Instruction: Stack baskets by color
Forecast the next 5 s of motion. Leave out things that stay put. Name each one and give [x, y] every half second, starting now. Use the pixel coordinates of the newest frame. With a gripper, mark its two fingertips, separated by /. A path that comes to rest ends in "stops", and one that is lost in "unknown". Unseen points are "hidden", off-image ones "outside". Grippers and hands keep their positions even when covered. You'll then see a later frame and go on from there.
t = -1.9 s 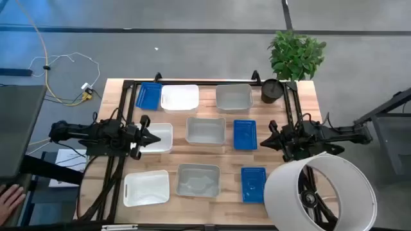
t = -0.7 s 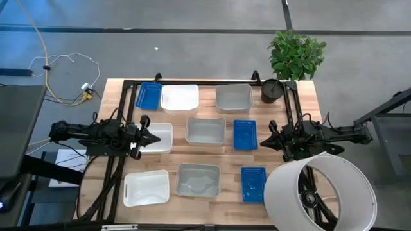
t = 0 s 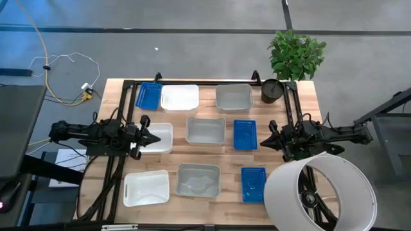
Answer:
robot's right gripper: [261, 145]/[261, 145] [261, 145]/[261, 145] [261, 145]/[261, 145] [260, 143]/[260, 143] [282, 115]/[282, 115] [266, 106]/[266, 105] [252, 113]/[259, 113] [249, 129]/[256, 127] [251, 156]/[252, 150] [253, 163]/[253, 155] [253, 171]/[252, 162]

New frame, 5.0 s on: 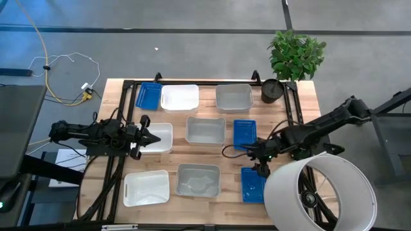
blue plastic basket: [254, 184] [254, 184] [253, 181] [253, 180] [250, 183] [247, 183] [246, 171] [245, 158] [241, 141] [246, 133] [246, 132]
robot's right gripper: [253, 171]/[252, 162] [251, 171]/[251, 162] [251, 169]/[251, 165] [250, 168]/[250, 167] [246, 169]/[246, 169] [242, 169]/[242, 169] [246, 157]/[246, 157] [246, 141]/[246, 141] [244, 123]/[244, 123] [247, 118]/[247, 118] [243, 119]/[243, 119]

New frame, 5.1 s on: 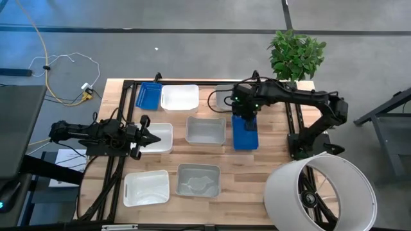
robot's right gripper: [243, 119]/[243, 119] [244, 120]/[244, 120] [246, 126]/[246, 126] [246, 126]/[246, 126] [243, 125]/[244, 118] [245, 123]/[247, 115] [248, 118]/[251, 110] [243, 121]/[246, 113] [243, 123]/[245, 116] [243, 126]/[245, 118] [245, 127]/[245, 126]

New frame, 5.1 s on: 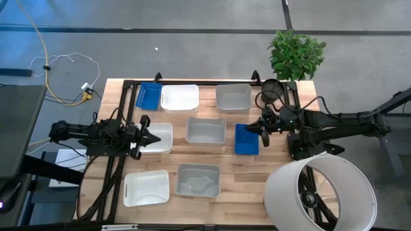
robot's left gripper: [160, 140]/[160, 140] [160, 139]/[160, 139] [160, 138]/[160, 138] [158, 132]/[158, 132] [156, 115]/[156, 115] [169, 114]/[169, 115] [169, 108]/[170, 118] [168, 102]/[171, 113] [152, 101]/[159, 109] [149, 103]/[155, 111] [152, 104]/[156, 113]
robot's right gripper: [245, 129]/[245, 129] [255, 124]/[255, 124] [256, 121]/[256, 121] stops

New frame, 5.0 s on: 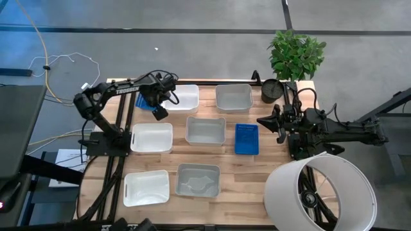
blue plastic basket: [149, 96] [149, 96] [149, 96] [149, 95] [148, 94] [147, 92] [148, 94] [153, 94] [163, 104] [178, 129] [178, 128]
robot's left gripper: [152, 104]/[156, 113] [156, 105]/[160, 112] [155, 106]/[157, 109] [153, 104]/[157, 109] [152, 101]/[156, 106] [150, 102]/[150, 102] [146, 90]/[146, 90] [152, 83]/[152, 83] [170, 92]/[170, 92] [201, 125]/[201, 125] [178, 122]/[179, 127]

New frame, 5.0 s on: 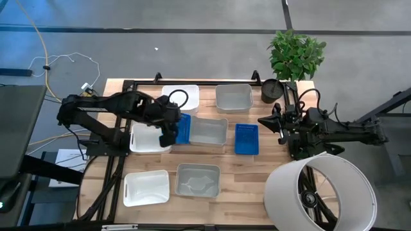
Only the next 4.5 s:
blue plastic basket: [178, 128] [178, 128] [178, 126] [185, 123] [197, 118] [209, 113] [224, 121] [247, 132] [245, 133] [243, 134]
robot's left gripper: [178, 122]/[179, 127] [177, 134]/[175, 147] [177, 139]/[176, 149] [176, 136]/[176, 136] [196, 121]/[196, 121] [205, 125]/[205, 125] [224, 134]/[224, 134] [250, 145]/[250, 145] [246, 143]/[246, 143] [243, 146]/[243, 147]
robot's right gripper: [258, 120]/[258, 120] [258, 121]/[258, 121] [258, 121]/[258, 121] [259, 120]/[259, 120] [266, 112]/[266, 112] [266, 113]/[266, 113] [278, 106]/[278, 106] stops

